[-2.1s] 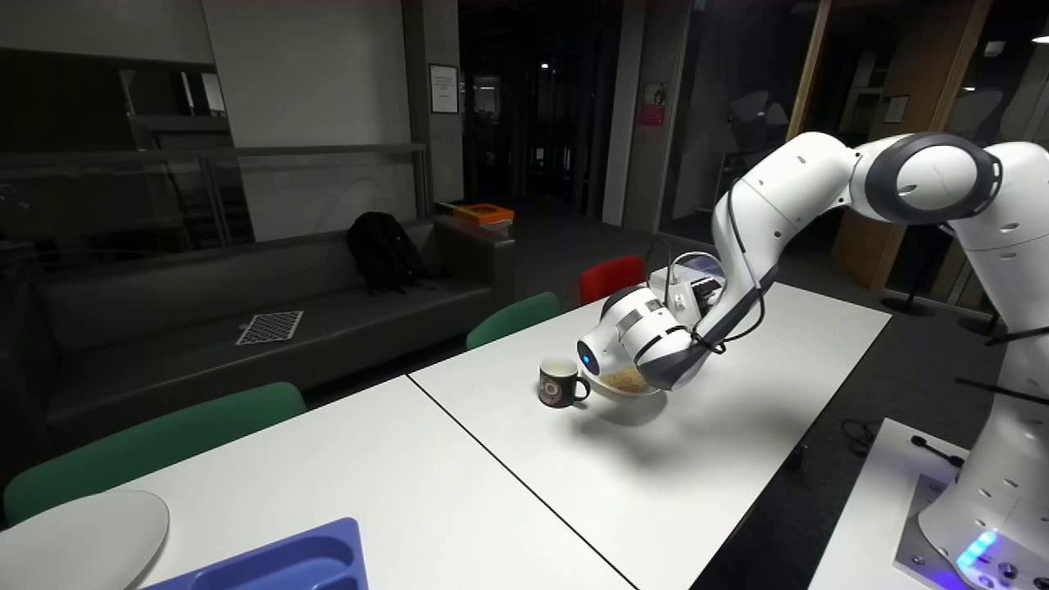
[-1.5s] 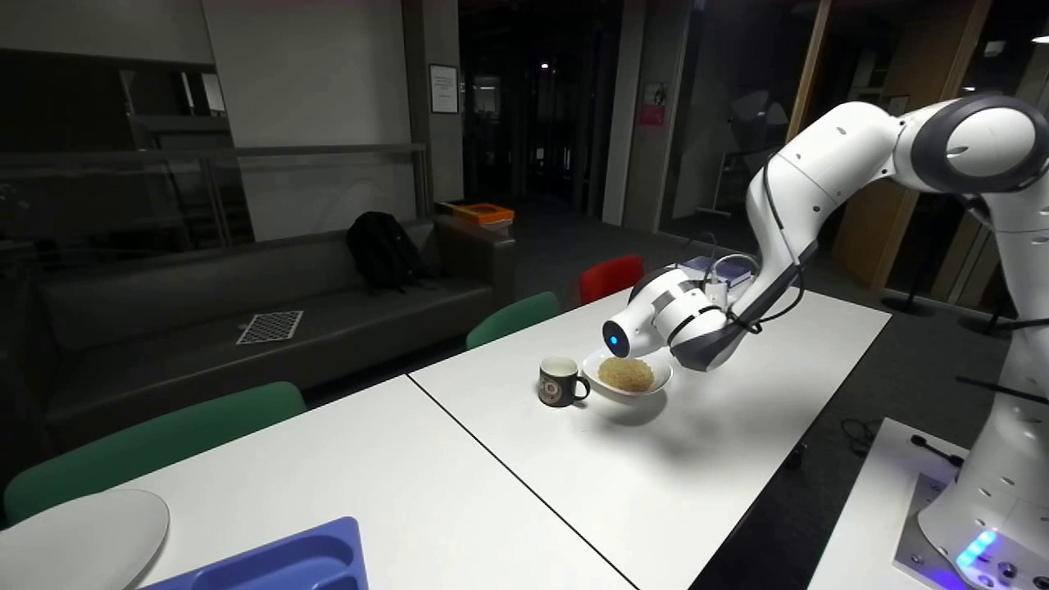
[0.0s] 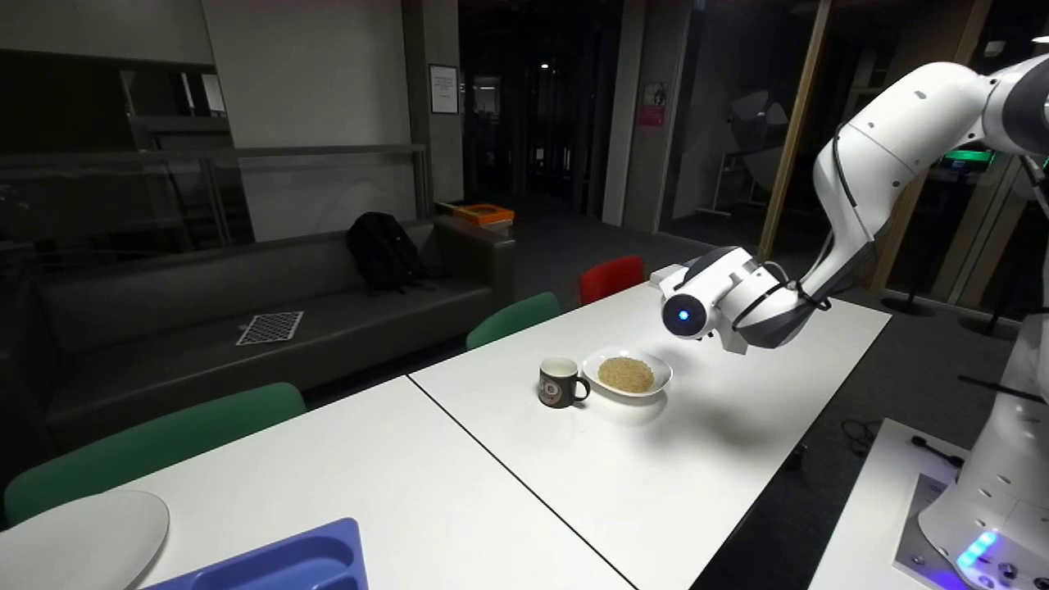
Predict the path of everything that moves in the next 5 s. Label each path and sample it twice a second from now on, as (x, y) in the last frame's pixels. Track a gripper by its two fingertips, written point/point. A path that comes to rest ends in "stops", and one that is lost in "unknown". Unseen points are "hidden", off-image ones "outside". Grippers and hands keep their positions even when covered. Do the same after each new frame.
dark mug with white handle: hidden (670, 307) (665, 310) (659, 313) (654, 318) (654, 322) (654, 326) (654, 326) (655, 333) (657, 336) (670, 334)
gripper: (706, 306)/(704, 314) (696, 310)/(694, 318) (687, 313)/(685, 321) (680, 316)/(678, 323) (676, 319)/(675, 326) (676, 323)/(675, 331) (677, 327)/(676, 335) (677, 327)/(676, 335) (678, 333)/(677, 340) (679, 336)/(678, 344) (693, 337)/(691, 344)

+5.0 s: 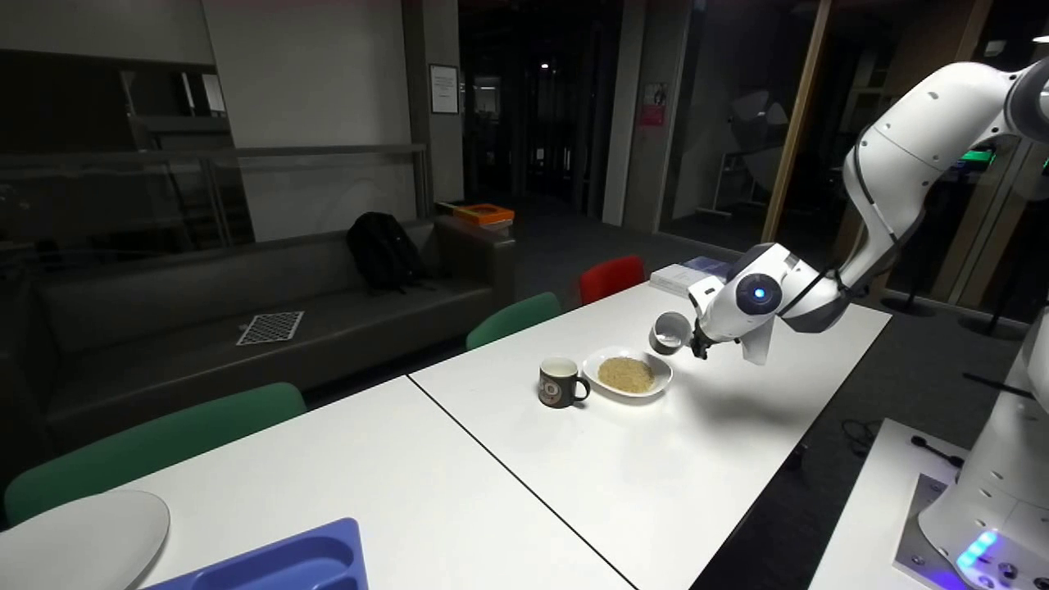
dark mug with white handle: (670, 334) (682, 324) (685, 320) (691, 325) (699, 329) (711, 335) (720, 348) (724, 361) (724, 370) stops
gripper: (693, 337)/(691, 344) (705, 330)/(702, 337) (708, 328)/(705, 334) (713, 334)/(711, 340) (722, 337)/(720, 343) (734, 342)/(732, 347) (744, 356)/(743, 361) (746, 366)/(745, 371) (748, 375)/(747, 380) (750, 377)/(748, 383) (749, 369)/(745, 385)

